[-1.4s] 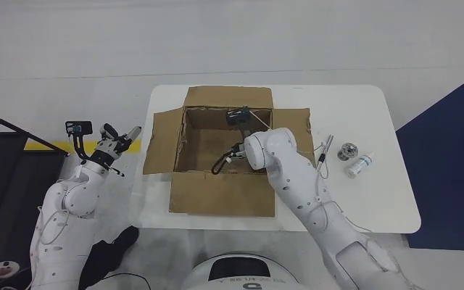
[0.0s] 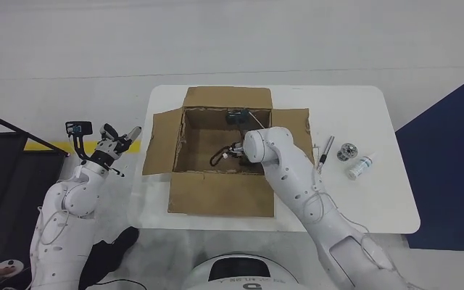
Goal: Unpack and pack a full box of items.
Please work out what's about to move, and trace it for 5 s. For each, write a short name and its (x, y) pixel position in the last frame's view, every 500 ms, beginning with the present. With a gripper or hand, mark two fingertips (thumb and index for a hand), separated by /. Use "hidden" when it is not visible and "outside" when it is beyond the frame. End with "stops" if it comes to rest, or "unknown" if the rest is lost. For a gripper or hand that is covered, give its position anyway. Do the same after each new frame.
dark metal cylinder: hidden hidden hidden hidden hidden (222, 157) (223, 156) hidden hidden hidden (223, 144)
robot's right gripper: (224, 151)/(248, 147) (230, 151)/(260, 147) (228, 153)/(256, 150) (231, 154)/(247, 152) (231, 150)/(232, 150) (228, 151)/(241, 147) (221, 152)/(260, 144) (208, 161)/(246, 150) (212, 157)/(247, 151) (227, 151)/(244, 149) (216, 147)/(231, 145)

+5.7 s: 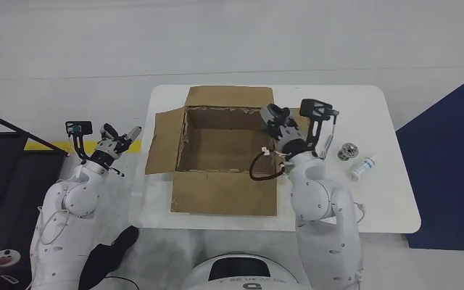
dark metal cylinder: (273, 121) (346, 141) (343, 138) (371, 161) (370, 169) (358, 176) (343, 178) (337, 178) stops
white handheld controller: (7, 259) (11, 255) (17, 248) (22, 244) (22, 244) (20, 246) (21, 248) (23, 246) (25, 245) (29, 239) (32, 223)
human hand: (10, 259)/(2, 268) (14, 256)/(5, 265) (23, 249)/(12, 257) (28, 246)/(17, 254) (27, 247)/(17, 254) (25, 250)/(15, 257) (27, 250)/(15, 258) (29, 249)/(18, 256) (30, 248)/(20, 255) (32, 241)/(24, 249) (36, 225)/(28, 233)
robot's right gripper: (264, 107)/(279, 110) (351, 127)/(359, 137) (348, 125)/(355, 135) (378, 150)/(383, 158) (365, 162)/(380, 170) (356, 165)/(373, 172) (331, 171)/(349, 174) (326, 170)/(343, 172) (326, 173)/(351, 177) (320, 176)/(362, 183) (322, 177)/(369, 187)

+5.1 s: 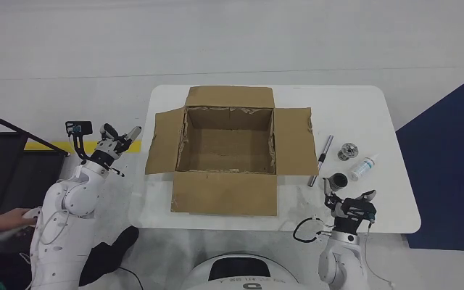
dark metal cylinder: (337, 182) (337, 182) (335, 181) (332, 178) (333, 176) (337, 175) (341, 174) (327, 158) (266, 152) (225, 143) (231, 141)
white handheld controller: (32, 219) (28, 237) (28, 234) (27, 236) (26, 235) (27, 232) (27, 229) (27, 231) (19, 238) (15, 242) (15, 243)
human hand: (36, 221)/(28, 229) (31, 241)/(22, 248) (31, 238)/(22, 245) (30, 240)/(21, 247) (30, 239)/(21, 245) (31, 236)/(21, 242) (32, 233)/(22, 239) (31, 235)/(21, 241) (23, 242)/(13, 248) (19, 245)/(8, 252) (19, 245)/(9, 252)
robot's right gripper: (322, 177)/(369, 187) (322, 177)/(368, 186) (312, 181)/(355, 186) (320, 172)/(342, 175) (324, 169)/(339, 171) (334, 172)/(347, 174) (344, 169)/(351, 169) (334, 153)/(340, 152) (261, 152)/(274, 144) (207, 130)/(223, 126) (223, 130)/(238, 128)

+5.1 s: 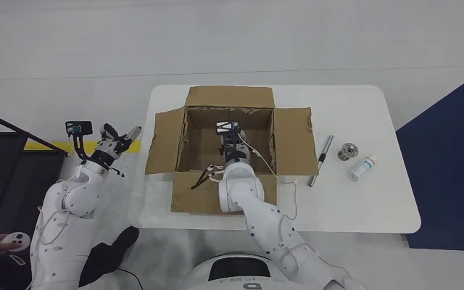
robot's right gripper: (225, 135)/(239, 133) (224, 139)/(238, 137) (216, 141)/(236, 137) (206, 135)/(254, 128) (236, 135)/(278, 133) (236, 135)/(278, 133) (236, 135)/(278, 133) (253, 128)/(291, 133) (310, 125)/(338, 149) (318, 146)/(332, 158) (320, 147)/(333, 158)

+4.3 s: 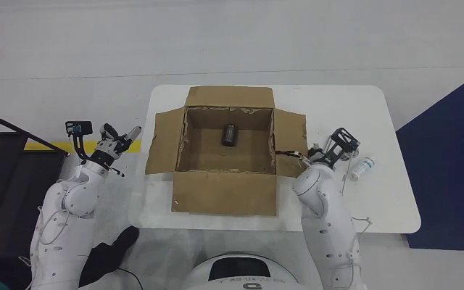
robot's right gripper: (315, 143)/(329, 155) (320, 146)/(336, 159) (320, 149)/(332, 158) (324, 156)/(326, 157) (330, 153)/(330, 153) (317, 148)/(334, 160) (319, 151)/(333, 161) (328, 158)/(329, 158) (329, 149)/(329, 149) (354, 137)/(354, 138) (358, 124)/(358, 124)

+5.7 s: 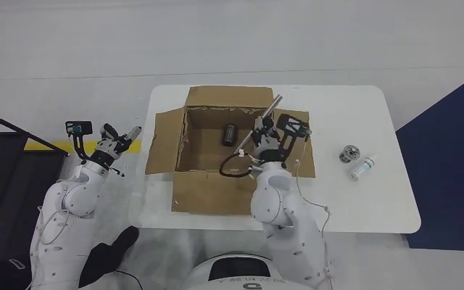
silver rod with black band: (257, 125) (255, 135) (252, 144) (250, 151) stops
white bottle with blue label: (362, 167) (362, 167) (362, 167) (362, 167) (362, 167) (362, 167) hidden hidden hidden (368, 127) (328, 120)
robot's right gripper: (262, 117)/(263, 118) (243, 130)/(244, 131) (246, 137)/(251, 137) (233, 123)/(276, 131) (358, 127)/(375, 155) (373, 158)/(385, 176) (367, 157)/(379, 173) (357, 160)/(368, 172) (367, 161)/(373, 169) (365, 124)/(369, 132) (309, 120)/(317, 123)

